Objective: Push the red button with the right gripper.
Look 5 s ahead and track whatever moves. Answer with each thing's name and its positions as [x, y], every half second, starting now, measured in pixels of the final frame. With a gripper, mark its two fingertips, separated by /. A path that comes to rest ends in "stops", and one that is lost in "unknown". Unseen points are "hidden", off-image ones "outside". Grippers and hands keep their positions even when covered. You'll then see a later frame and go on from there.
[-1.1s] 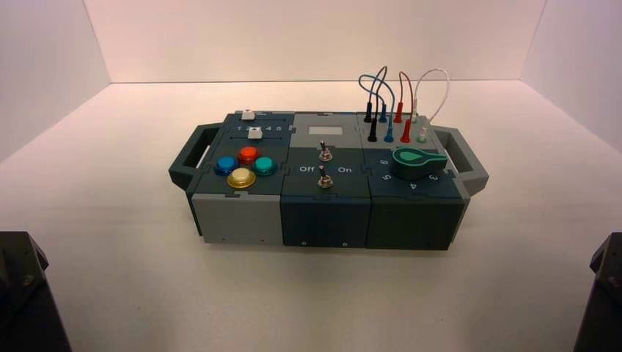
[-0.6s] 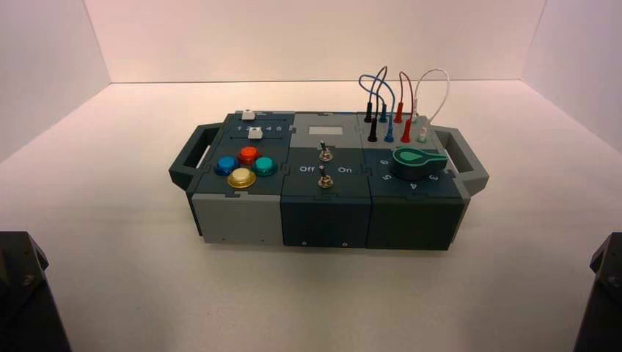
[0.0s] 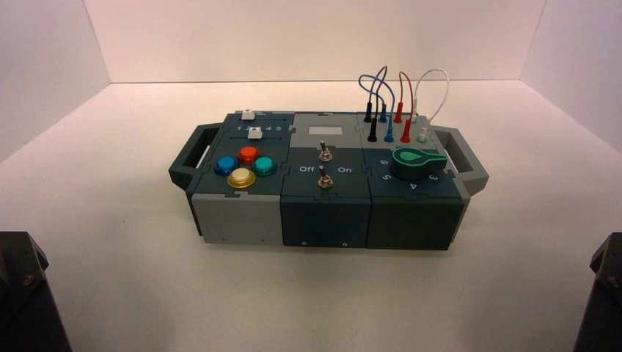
robot's left gripper: outside outside [146, 27]/[146, 27] [141, 51]/[141, 51] [143, 60]/[143, 60] [140, 69]/[140, 69] stops
robot's right gripper: outside outside [397, 17]/[398, 17] [307, 60]/[307, 60] [269, 120]/[270, 120] [245, 136]/[245, 136] [243, 164]/[243, 164] [240, 152]/[240, 152] [240, 139]/[240, 139] [245, 152]/[246, 152] [248, 151]/[248, 151]

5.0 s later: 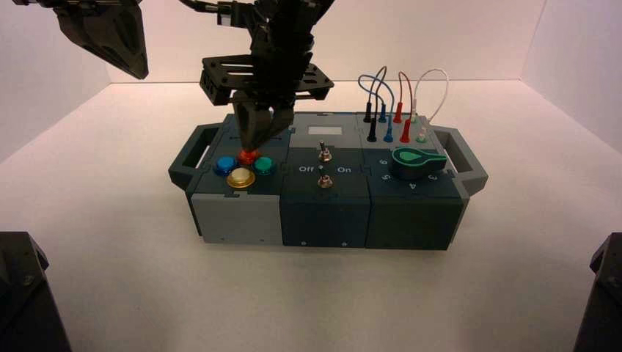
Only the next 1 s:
robot's right gripper: [248, 151]/[248, 151] [237, 120]/[238, 120] [241, 136]/[242, 136]

